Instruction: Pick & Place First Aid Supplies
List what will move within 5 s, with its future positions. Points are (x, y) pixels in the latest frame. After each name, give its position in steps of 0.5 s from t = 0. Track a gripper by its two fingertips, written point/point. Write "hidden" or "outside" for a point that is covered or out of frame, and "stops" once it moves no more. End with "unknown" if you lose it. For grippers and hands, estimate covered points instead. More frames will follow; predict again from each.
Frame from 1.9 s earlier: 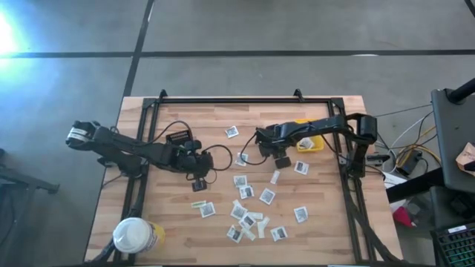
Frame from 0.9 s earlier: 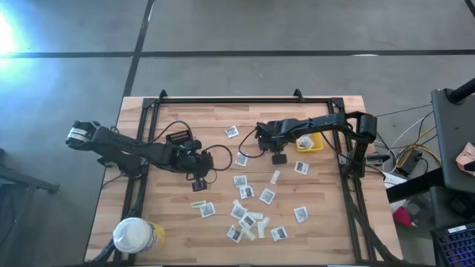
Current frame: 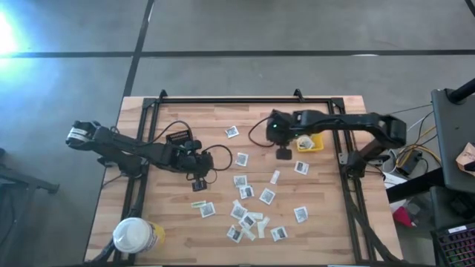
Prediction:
robot's left gripper: (209, 164)/(209, 168) (209, 164)/(209, 168) (209, 164)/(209, 168) (209, 164)/(210, 168) (213, 164)/(214, 168) (213, 164)/(214, 168) (213, 164)/(214, 168) (213, 174)/(214, 178) (207, 190)/(207, 194) (198, 209)/(198, 213) (197, 219)/(197, 224)
robot's right gripper: (274, 141)/(274, 141) (283, 121)/(283, 121) (302, 110)/(302, 110) (305, 128)/(305, 128) (306, 140)/(306, 140) (305, 142)/(305, 142) (305, 144)/(306, 142) (301, 142)/(304, 137) (294, 148)/(296, 145) stops

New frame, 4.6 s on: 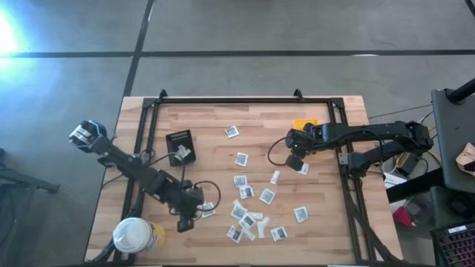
robot's left gripper: (196, 213)/(196, 217) (194, 216)/(195, 221) (199, 214)/(199, 218) (195, 205)/(196, 210) (199, 202)/(199, 211) (198, 202)/(198, 210) (196, 202)/(197, 208) (196, 205)/(196, 208) (198, 210)/(198, 212) (197, 211)/(197, 211) (194, 183)/(194, 183)

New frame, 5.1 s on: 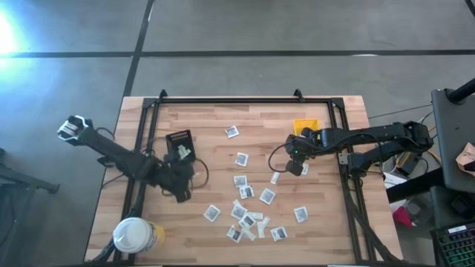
robot's left gripper: (192, 177)/(192, 177) (184, 157)/(184, 157) (180, 147)/(180, 147) (180, 146)/(180, 146) (178, 144)/(181, 146) (184, 138)/(188, 143) (199, 135)/(202, 140) (207, 141)/(209, 146) (216, 148)/(218, 154) (220, 160)/(220, 166) (219, 163)/(219, 169)
robot's right gripper: (291, 155)/(292, 153) (288, 155)/(289, 153) (280, 162)/(280, 160) (275, 164)/(275, 162) (275, 164)/(276, 162) (277, 164)/(278, 162) (292, 172)/(293, 170) (305, 173)/(305, 171) (308, 173)/(309, 171) (305, 176)/(307, 171) (299, 176)/(299, 171)

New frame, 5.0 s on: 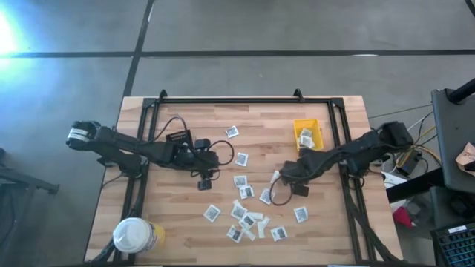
robot's right gripper: (299, 176)/(299, 171) (299, 176)/(300, 171) (294, 176)/(295, 171) (297, 173)/(298, 168) (297, 172)/(298, 167) (296, 173)/(298, 169) (298, 173)/(299, 169) (297, 172)/(298, 170) (296, 175)/(296, 175) (288, 169)/(288, 169) (289, 172)/(289, 172)

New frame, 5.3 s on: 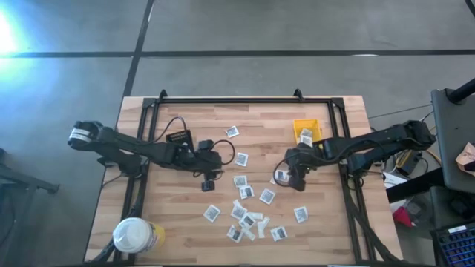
square wipe packet: (282, 176) (282, 176) hidden hidden hidden (270, 175) hidden hidden hidden hidden hidden
narrow wrapped bandage: (275, 177) (275, 177) (275, 177) (269, 176) (264, 172) (264, 172) hidden hidden hidden hidden hidden
robot's left gripper: (224, 165)/(224, 171) (245, 167)/(245, 174) (234, 169)/(233, 175) (234, 169)/(234, 175) (235, 169)/(235, 175) (229, 169)/(229, 176) (219, 165)/(219, 171) (213, 166)/(212, 172) stops
robot's right gripper: (288, 175)/(289, 171) (291, 179)/(293, 175) (285, 179)/(286, 177) (278, 182)/(279, 179) (272, 179)/(273, 176) (273, 182)/(273, 178) (271, 180)/(272, 176) (269, 184)/(270, 180) (265, 181)/(265, 177) (266, 178)/(267, 177) (267, 175)/(267, 175)

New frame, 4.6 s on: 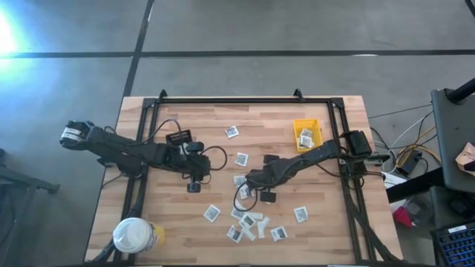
robot's left gripper: (210, 167)/(210, 173) (210, 167)/(210, 173) (211, 167)/(210, 173) (214, 161)/(215, 167) (214, 155)/(215, 161) (214, 155)/(215, 161) (215, 153)/(217, 161) (216, 135)/(220, 142) (220, 116)/(224, 122) (219, 118)/(223, 124) (224, 125)/(227, 131)
robot's right gripper: (267, 177)/(267, 177) (267, 175)/(267, 175) (276, 155)/(276, 155) (290, 129)/(290, 129) (300, 128)/(300, 128) (303, 135)/(303, 135) (300, 135)/(303, 133) (296, 134)/(300, 131) (291, 141)/(293, 138) (287, 143)/(289, 141) (286, 144)/(288, 142)

